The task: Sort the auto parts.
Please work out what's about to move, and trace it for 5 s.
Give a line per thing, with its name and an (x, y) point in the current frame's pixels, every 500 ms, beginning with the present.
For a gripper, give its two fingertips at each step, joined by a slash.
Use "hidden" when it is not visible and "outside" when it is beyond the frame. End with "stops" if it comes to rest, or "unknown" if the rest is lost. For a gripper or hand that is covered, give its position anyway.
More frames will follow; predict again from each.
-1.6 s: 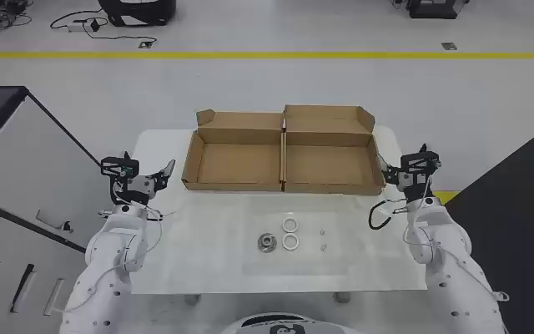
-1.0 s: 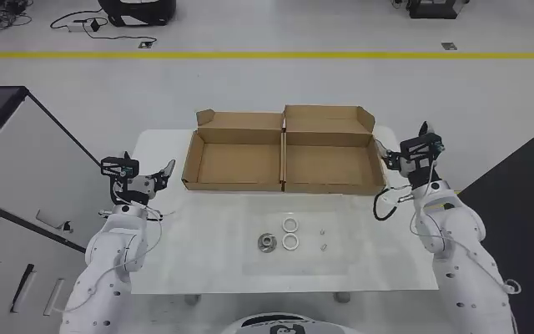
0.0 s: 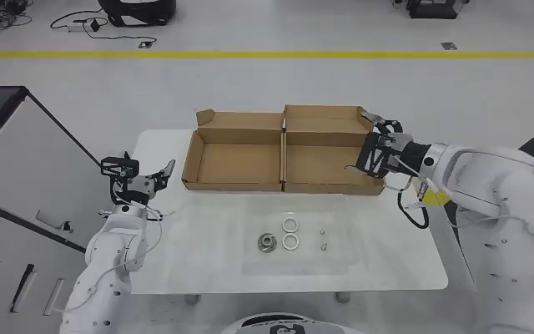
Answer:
robot's right gripper: (344, 171)/(367, 111) (331, 175)/(340, 115) (327, 205)/(330, 147) (335, 235)/(332, 180) (335, 248)/(329, 194) (334, 258)/(324, 204) (334, 266)/(324, 214) (331, 263)/(323, 214) (330, 263)/(324, 222) (330, 259)/(326, 225) (330, 259)/(327, 234)

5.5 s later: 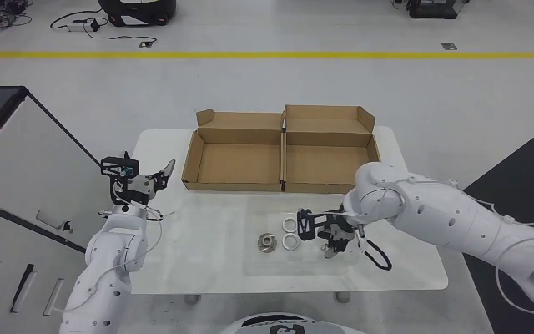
small silver bolt: (324, 247) (324, 247) (324, 247) (324, 247) hidden hidden hidden hidden (310, 210) (316, 199) (322, 188)
robot's right gripper: (328, 258)/(325, 234) (325, 258)/(323, 235) (325, 257)/(323, 235) (325, 258)/(323, 236) (324, 255)/(322, 237) (323, 250)/(322, 241) (321, 238)/(321, 238) (311, 221)/(310, 220) (314, 198)/(314, 198) (315, 191)/(315, 190) (321, 180)/(321, 179)

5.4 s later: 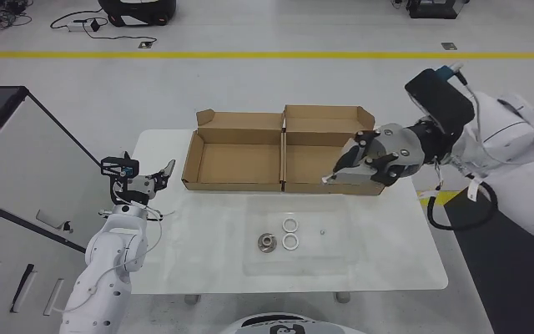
small silver bolt: (326, 180) (342, 170) (365, 167) (365, 167) (365, 167) (421, 177) (343, 172) (391, 170) (344, 168) (321, 171) (351, 171)
robot's right gripper: (327, 171)/(326, 170) (341, 161)/(340, 160) (362, 154)/(361, 153) (362, 154)/(361, 153) (362, 154)/(361, 153) (414, 159)/(412, 158) (340, 160)/(339, 159) (451, 166)/(449, 165) (313, 157)/(312, 156) (341, 154)/(340, 154) (343, 164)/(341, 163)

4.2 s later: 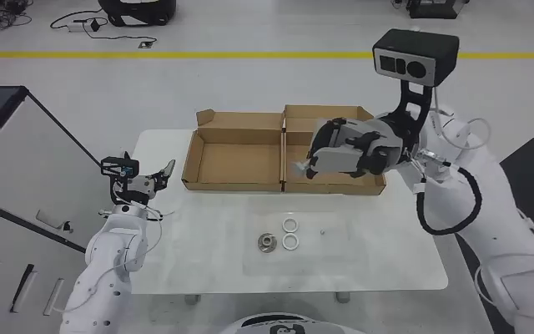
small silver bolt: (300, 167) (334, 174) (357, 160) (373, 132) (366, 118) (347, 122) (344, 154) (354, 157) (360, 155) (359, 154) hidden
robot's right gripper: (300, 158)/(299, 158) (343, 164)/(342, 163) (350, 159)/(348, 159) (395, 127)/(394, 126) (372, 124)/(372, 123) (345, 115)/(345, 115) (347, 158)/(348, 158) (357, 154)/(357, 154) (361, 151)/(361, 151) (359, 145)/(359, 145) (347, 156)/(348, 156)

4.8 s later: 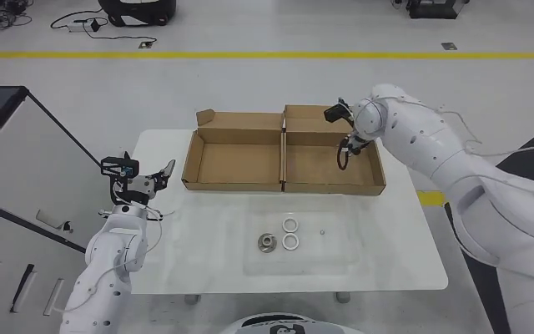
robot's right gripper: (351, 151)/(351, 151) (345, 160)/(345, 160) (345, 165)/(346, 164) (345, 169)/(346, 168) (330, 170)/(358, 154) (327, 164)/(350, 132) (326, 192)/(335, 146) (328, 218)/(326, 168) (325, 243)/(325, 194) (327, 246)/(329, 198) (325, 250)/(331, 205)

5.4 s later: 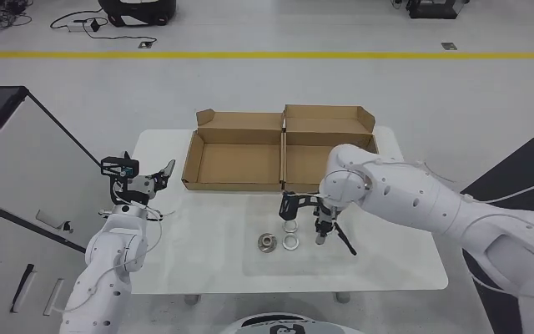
small silver fastener: hidden hidden hidden hidden hidden (311, 215) (307, 206) (297, 198) (292, 197) (295, 195) (297, 194)
robot's right gripper: (320, 246)/(324, 212) (322, 243)/(326, 222) (323, 239)/(327, 221) (322, 236)/(325, 224) (324, 231)/(324, 230) (315, 218)/(315, 218) (311, 200)/(311, 199) (302, 191)/(302, 191) (293, 190)/(292, 189) (298, 189)/(298, 188) (298, 188)/(298, 188)

